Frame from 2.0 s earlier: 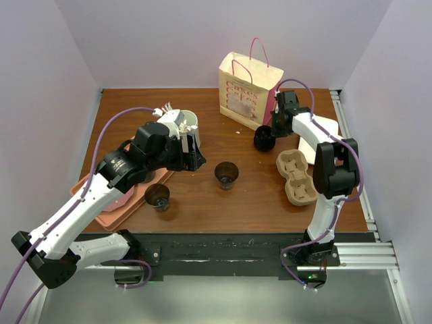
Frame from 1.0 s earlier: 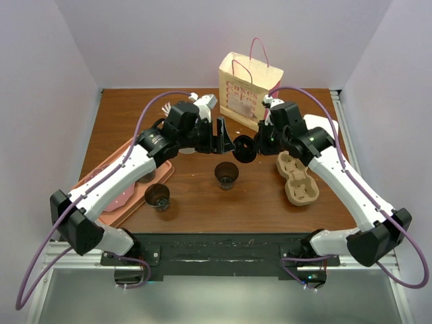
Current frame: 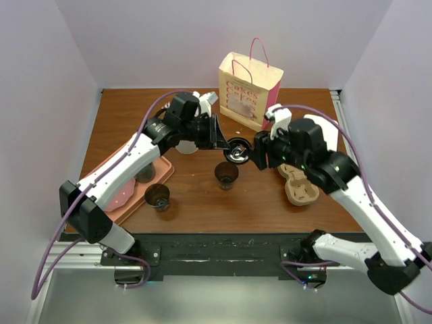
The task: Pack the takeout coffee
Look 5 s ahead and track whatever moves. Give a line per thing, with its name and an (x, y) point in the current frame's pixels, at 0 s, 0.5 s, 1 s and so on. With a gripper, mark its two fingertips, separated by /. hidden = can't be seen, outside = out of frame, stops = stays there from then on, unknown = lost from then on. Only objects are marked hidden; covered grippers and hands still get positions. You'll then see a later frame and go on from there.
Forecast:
black coffee lid: (238, 151) (236, 151) (234, 152) (234, 153) (232, 155) (231, 158) (232, 163) (232, 168) (234, 172) (237, 175) (238, 170)
robot's left gripper: (227, 147)/(228, 146) (222, 147)/(224, 147) (223, 149)/(224, 148) (223, 150)/(225, 150) (220, 151)/(225, 148) (196, 116)/(207, 114) (207, 146)/(214, 154) (219, 152)/(221, 165) (225, 162)/(225, 167) (226, 165)/(227, 166) (227, 162)/(227, 162)
robot's right gripper: (249, 156)/(262, 149) (245, 165)/(253, 146) (231, 177)/(232, 157) (232, 168)/(233, 154) (229, 165)/(229, 161) (215, 174)/(217, 171) (234, 159)/(235, 157) (232, 168)/(232, 167) (233, 170)/(233, 166) (233, 162)/(238, 159) (240, 149)/(253, 149)

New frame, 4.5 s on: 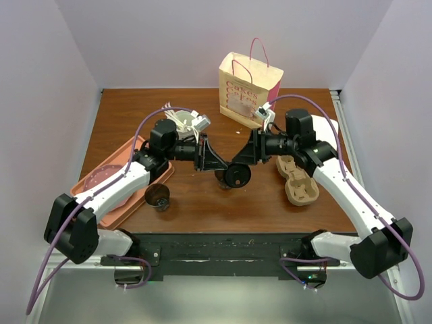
black coffee lid: (237, 175) (238, 170) (234, 170) (231, 169) (228, 168) (229, 167) (229, 166) (229, 166) (230, 166) (231, 166) (228, 168)
robot's left gripper: (226, 165)/(227, 165) (227, 161)/(227, 162) (223, 163)/(223, 163) (219, 162)/(220, 161) (217, 163)/(218, 163) (218, 160)/(218, 160) (217, 161)/(217, 160) (215, 162)/(217, 161) (209, 153)/(216, 151) (206, 159)/(215, 160) (206, 161)/(215, 162)
robot's right gripper: (233, 161)/(238, 158) (241, 149)/(254, 149) (244, 154)/(258, 154) (244, 159)/(259, 159) (238, 165)/(250, 166) (234, 167)/(246, 168) (234, 168)/(240, 168) (236, 167)/(240, 168) (237, 170)/(242, 171) (236, 165)/(241, 165) (233, 170)/(238, 171)

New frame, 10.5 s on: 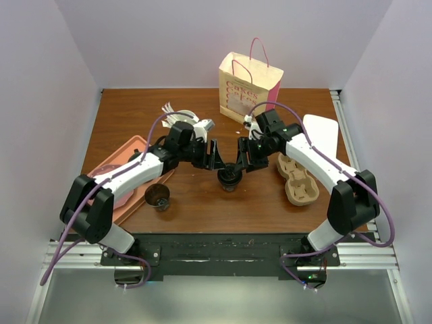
robot's left gripper: (214, 163)/(225, 166) (218, 166)/(229, 171) (219, 168)/(227, 171) (219, 169)/(227, 172) (220, 169)/(228, 172) (219, 170)/(227, 171) (218, 172)/(226, 172) (218, 172)/(226, 172) (215, 169)/(226, 170) (210, 160)/(216, 161) (209, 169)/(214, 169)
robot's right gripper: (235, 171)/(246, 171) (235, 171)/(245, 170) (237, 175)/(242, 174) (237, 174)/(241, 174) (236, 174)/(244, 173) (233, 171)/(241, 173) (231, 172)/(238, 173) stops

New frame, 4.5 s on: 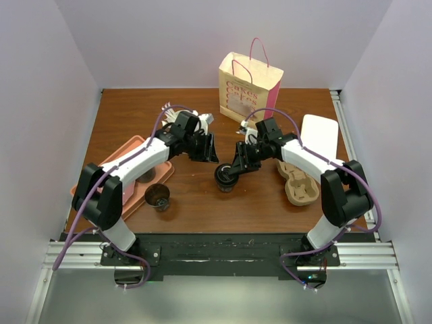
robot's left gripper: (210, 160)/(217, 161) (209, 169)/(214, 169) (210, 169)/(215, 170) (212, 166)/(217, 167) (212, 169)/(217, 169) (212, 169)/(217, 170) (212, 169)/(217, 170) (214, 161)/(221, 163) (218, 166)/(224, 169) stops

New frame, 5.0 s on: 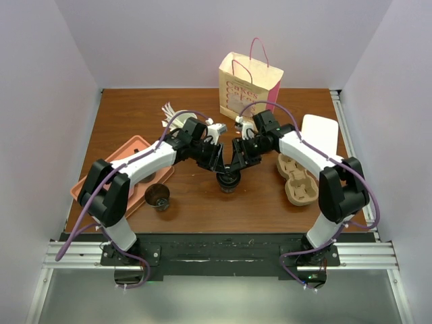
robot's right gripper: (230, 170)/(238, 169) (233, 163)/(242, 162) (238, 184)/(245, 184) (238, 185)/(243, 186) (236, 183)/(241, 184) (238, 185)/(240, 185) (240, 172)/(245, 173) (240, 164)/(244, 165) stops

